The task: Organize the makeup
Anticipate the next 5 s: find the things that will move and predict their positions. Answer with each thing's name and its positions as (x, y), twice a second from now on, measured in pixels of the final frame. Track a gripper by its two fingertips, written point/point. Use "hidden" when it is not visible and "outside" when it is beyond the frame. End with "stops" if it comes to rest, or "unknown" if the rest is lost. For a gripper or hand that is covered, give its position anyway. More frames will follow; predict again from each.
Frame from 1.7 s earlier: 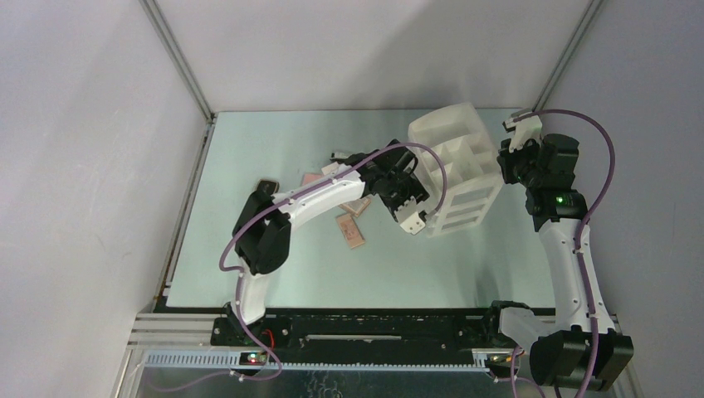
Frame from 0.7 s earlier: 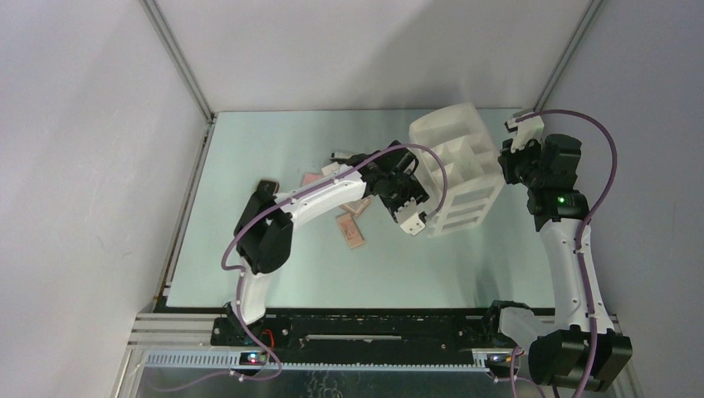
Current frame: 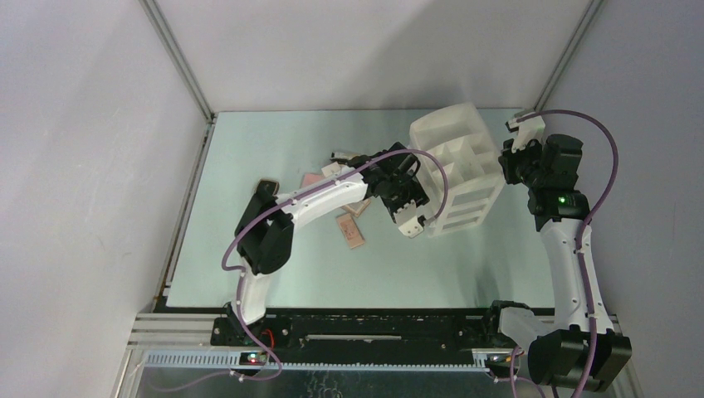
clear plastic drawer: (429, 188) (428, 189) (426, 189) (419, 191) (412, 193) stops
robot's left gripper: (418, 188)/(403, 199) (419, 189)/(403, 199) (419, 190)/(404, 197) (406, 197)/(394, 203) (399, 201)/(388, 207) (399, 203)/(380, 216) (397, 184)/(378, 211) (341, 172)/(348, 205) (316, 174)/(338, 195) (335, 155)/(357, 173) (338, 148)/(357, 162)
robot's right gripper: (503, 157)/(505, 157) (504, 158)/(506, 157) (504, 158)/(506, 157) (504, 158)/(506, 157) (504, 158)/(506, 157) (503, 157)/(505, 157) (500, 157)/(506, 155) (487, 163)/(511, 151) (476, 179)/(500, 165) stops

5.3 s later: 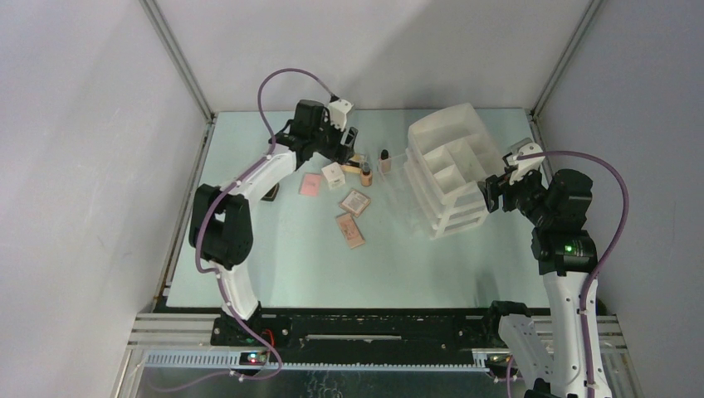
robot's left gripper: (334, 142)/(353, 154) (341, 146)/(359, 159) (346, 149)/(361, 161) (356, 167)/(367, 179) (358, 167)/(370, 178) (361, 164)/(372, 174) (363, 161)/(373, 170) (365, 163)/(373, 169) (367, 165)/(371, 168) (358, 173)/(362, 177) (346, 173)/(359, 185)

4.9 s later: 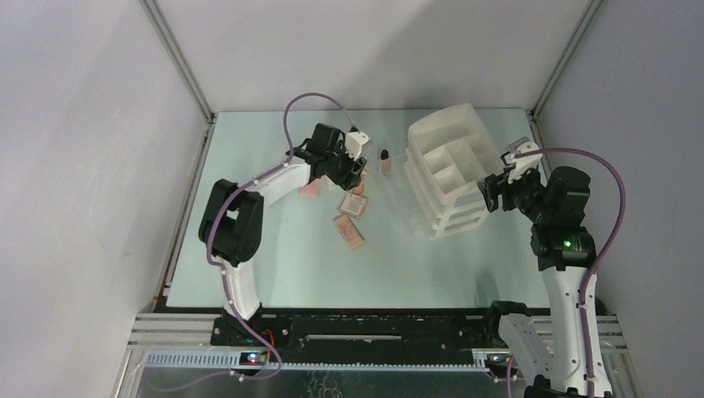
pink square compact: (310, 185) (310, 185) (310, 185) (310, 185) (310, 186) (310, 187) (309, 186) (307, 187) (298, 176) hidden (410, 184)
robot's left gripper: (347, 174)/(358, 184) (331, 184)/(349, 203) (317, 168)/(335, 188) (321, 151)/(337, 171) (310, 160)/(327, 179) (302, 174)/(322, 190) (301, 182)/(317, 192) (303, 185)/(315, 192) (295, 169)/(309, 179) (359, 172)/(364, 190) (396, 175)/(400, 192)

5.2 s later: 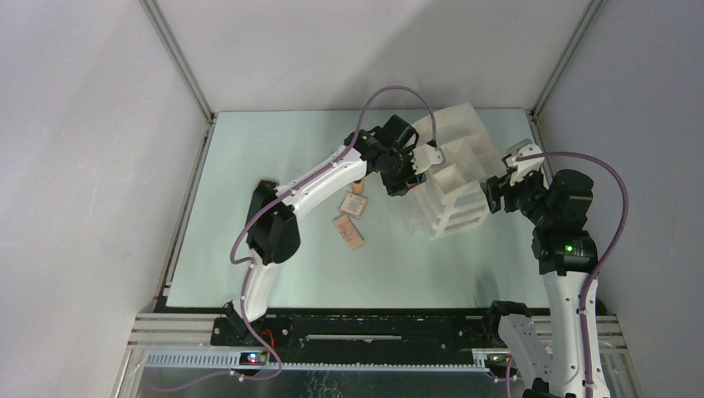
pink square compact: (410, 184) (408, 179) (398, 176) stops
robot's left gripper: (399, 178)/(404, 194) (394, 175)/(401, 189) (388, 162)/(400, 181) (366, 175)/(379, 201) (343, 221)/(347, 251) (352, 219)/(338, 247) (355, 226)/(334, 244) (356, 224)/(334, 238) (352, 223)/(337, 232) (340, 235)/(329, 245) (345, 228)/(339, 243)

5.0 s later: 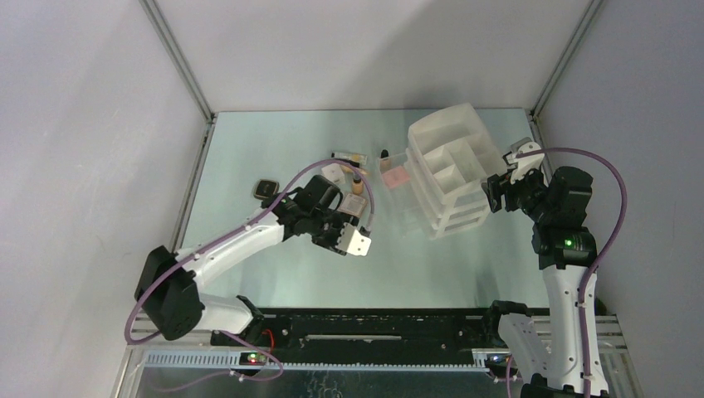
long peach palette: hidden hidden (395, 196) (403, 184) (399, 186) (399, 185) (403, 183) (410, 180) (409, 182) stops
robot's left gripper: (346, 228)/(340, 243) (363, 211)/(363, 227) (390, 188)/(393, 203) (390, 180)/(395, 193) (384, 184)/(389, 198) (388, 183)/(394, 196) (389, 182)/(395, 195) (399, 187)/(407, 198) stops

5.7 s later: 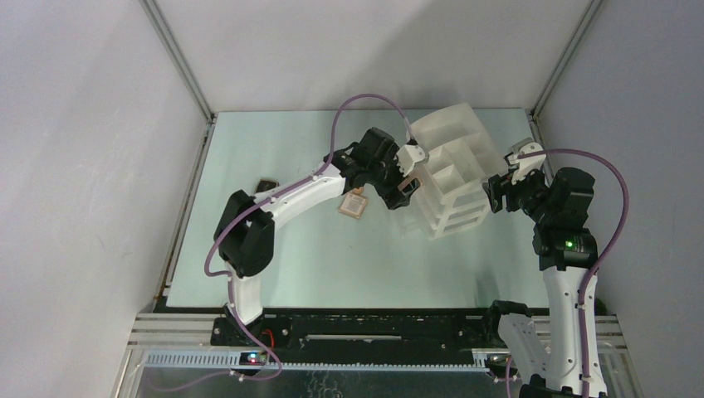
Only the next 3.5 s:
robot's right gripper: (485, 184)/(509, 171) (488, 180)/(513, 169) (493, 168)/(514, 163) (497, 163)/(521, 158) (494, 155)/(515, 150) (497, 150)/(510, 147) stops

